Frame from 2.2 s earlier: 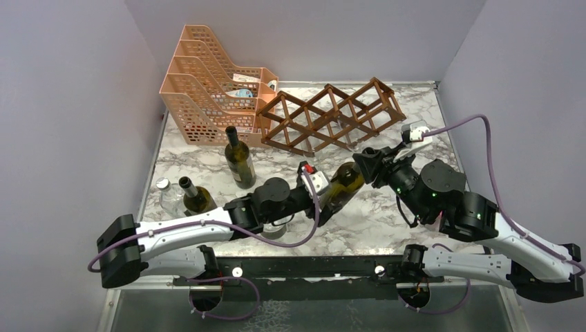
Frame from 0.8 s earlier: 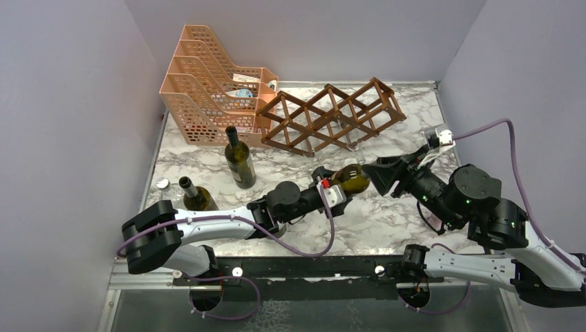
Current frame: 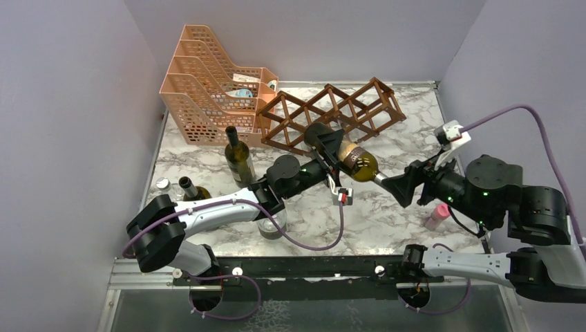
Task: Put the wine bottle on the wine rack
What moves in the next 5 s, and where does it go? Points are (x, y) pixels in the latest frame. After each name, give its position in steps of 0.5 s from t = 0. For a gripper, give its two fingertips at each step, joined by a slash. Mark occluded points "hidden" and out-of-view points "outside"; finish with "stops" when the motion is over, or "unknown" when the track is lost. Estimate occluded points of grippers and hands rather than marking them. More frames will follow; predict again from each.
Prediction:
green wine bottle with brown and gold label: (346, 154) (344, 158) (343, 159) (344, 157) (367, 141) (372, 139) (361, 149) (350, 156) (340, 154) (345, 158) (339, 150)
robot's left gripper: (345, 131)/(345, 149) (351, 138)/(347, 152) (351, 139)/(345, 153) (350, 138)/(345, 154) (354, 140)/(355, 165) (313, 116)/(339, 147) (292, 129)/(320, 152) (287, 133)/(316, 151) (277, 133)/(306, 149) stops
robot's right gripper: (382, 179)/(402, 168) (363, 195)/(381, 185) (360, 197)/(370, 192) (361, 199)/(368, 194) (375, 183)/(383, 181) (373, 186)/(382, 185) (361, 196)/(369, 194) (357, 196)/(365, 194) (347, 192)/(355, 190) (352, 195)/(360, 193) (347, 186)/(355, 185)

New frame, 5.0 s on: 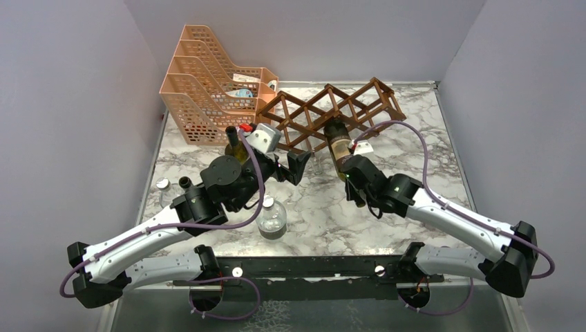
green wine bottle with brown and gold label: (340, 150) (336, 140) (333, 129) (330, 120) stops
green wine bottle with black neck: (239, 160) (239, 160) (239, 160) (239, 160) (239, 160) (239, 160) (239, 160) (239, 160) (239, 161) (239, 163) (256, 168)
robot's left gripper: (280, 133)/(309, 151) (279, 135)/(309, 153) (279, 136)/(309, 154) (278, 137)/(308, 154) (275, 137)/(305, 154) (267, 130)/(299, 146) (250, 116)/(286, 130) (228, 110)/(266, 124) (206, 109)/(244, 122) (207, 112)/(245, 125) (212, 113)/(250, 126)
robot's right gripper: (348, 187)/(356, 186) (341, 175)/(349, 174) (337, 161)/(344, 160) (335, 153)/(341, 151) (332, 147)/(342, 145) (331, 142)/(349, 137) (322, 136)/(339, 128) (266, 154)/(280, 142) (229, 147)/(243, 133) (224, 146)/(229, 139) (239, 149)/(244, 144)

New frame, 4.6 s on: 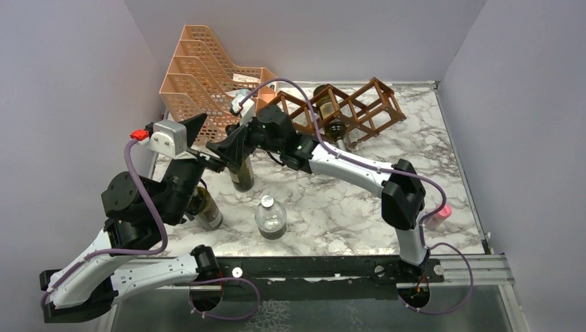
green wine bottle with black neck: (239, 163) (261, 169) (303, 185) (321, 194) (331, 191) (335, 188) (338, 180) (337, 179) (333, 177) (321, 180) (316, 183)
robot's left gripper: (207, 113)/(245, 125) (218, 113)/(255, 126) (249, 129)/(282, 145) (287, 155)/(312, 174) (296, 169)/(317, 193) (312, 172)/(330, 198) (325, 171)/(340, 198) (331, 166)/(344, 196) (329, 163)/(338, 190) (317, 161)/(320, 185) (321, 167)/(315, 187)
robot's right gripper: (224, 144)/(228, 138) (248, 151)/(252, 145) (295, 164)/(300, 159) (319, 174)/(324, 169) (332, 170)/(338, 166) (341, 161)/(347, 158) (348, 155)/(354, 151) (352, 159)/(357, 154) (355, 164)/(365, 152) (363, 169)/(379, 156) (351, 196)/(365, 184)

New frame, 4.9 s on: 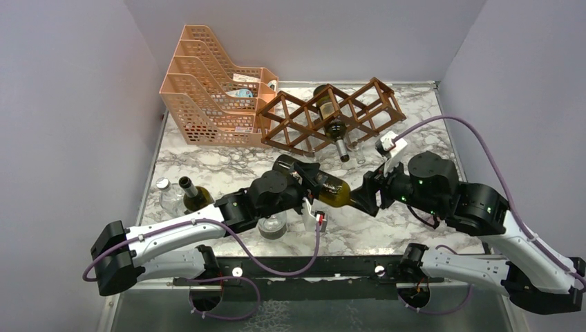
green wine bottle with black neck: (316, 183) (315, 184) (312, 185) (312, 184) (320, 176) (339, 160) (335, 164) (309, 171) (300, 161) (293, 151) (284, 129)
robot's left gripper: (320, 166)/(316, 186) (323, 170)/(316, 189) (323, 170)/(315, 188) (321, 171)/(313, 189) (323, 166)/(316, 186) (320, 156)/(319, 182) (272, 119)/(305, 138) (257, 121)/(291, 136) (247, 128)/(281, 143) (225, 128)/(260, 144) (215, 129)/(250, 142)
robot's right gripper: (351, 192)/(365, 179) (348, 211)/(359, 201) (339, 218)/(347, 210) (339, 220)/(344, 215) (342, 215)/(347, 209) (354, 200)/(361, 196) (351, 204)/(357, 200) (322, 204)/(329, 201) (312, 196)/(318, 194) (296, 181)/(303, 180) (287, 165)/(294, 164)

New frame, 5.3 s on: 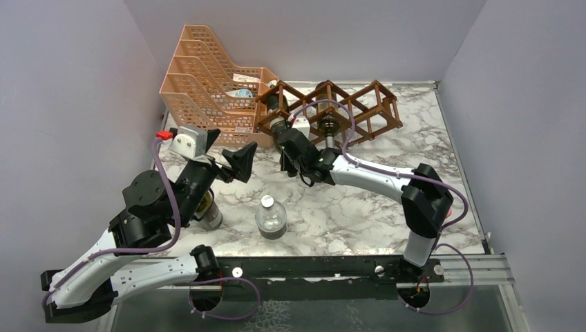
green wine bottle with silver neck: (201, 205) (201, 205) (201, 205) (201, 205) (201, 205) (201, 205) (201, 205) (202, 207) (222, 205) (259, 200) (295, 194)
robot's left gripper: (221, 129)/(256, 142) (222, 129)/(257, 142) (220, 128)/(255, 141) (221, 126)/(257, 140) (224, 120)/(261, 134) (200, 103)/(240, 108) (189, 96)/(230, 100) (185, 97)/(226, 100) (183, 97)/(224, 100) (195, 102)/(234, 107) (219, 114)/(255, 122)
robot's right gripper: (282, 160)/(289, 159) (277, 156)/(284, 156) (273, 144)/(282, 147) (269, 139)/(287, 144) (275, 133)/(297, 134) (242, 166)/(252, 151) (196, 195)/(200, 174) (179, 197)/(180, 188) (191, 190)/(193, 182) (225, 175)/(230, 168) (283, 172)/(289, 166)

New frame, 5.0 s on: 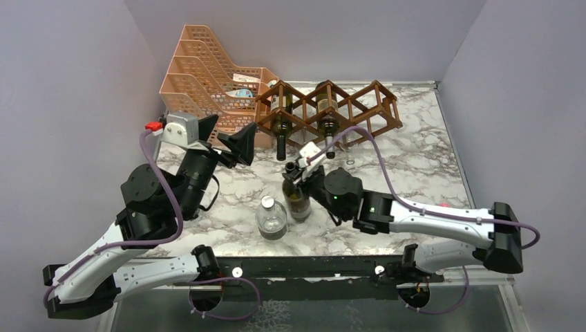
green wine bottle with silver neck: (296, 194) (310, 199) (313, 202) (313, 202) (323, 193) (340, 180) (343, 181) (345, 181) (342, 176) (336, 166) (338, 167)
robot's left gripper: (219, 114)/(256, 122) (250, 132)/(284, 143) (257, 143)/(289, 156) (257, 147)/(288, 161) (275, 151)/(302, 169) (310, 157)/(330, 183) (334, 170)/(345, 200) (343, 171)/(350, 198) (339, 160)/(344, 185) (343, 153)/(340, 169) (347, 157)/(341, 169)
robot's right gripper: (284, 172)/(290, 166) (309, 181)/(320, 174) (310, 187)/(324, 179) (306, 186)/(316, 179) (314, 179)/(321, 174) (349, 161)/(356, 157) (357, 161)/(364, 157) (357, 167)/(363, 162) (365, 177)/(376, 167) (361, 196)/(375, 187) (358, 208)/(373, 200)

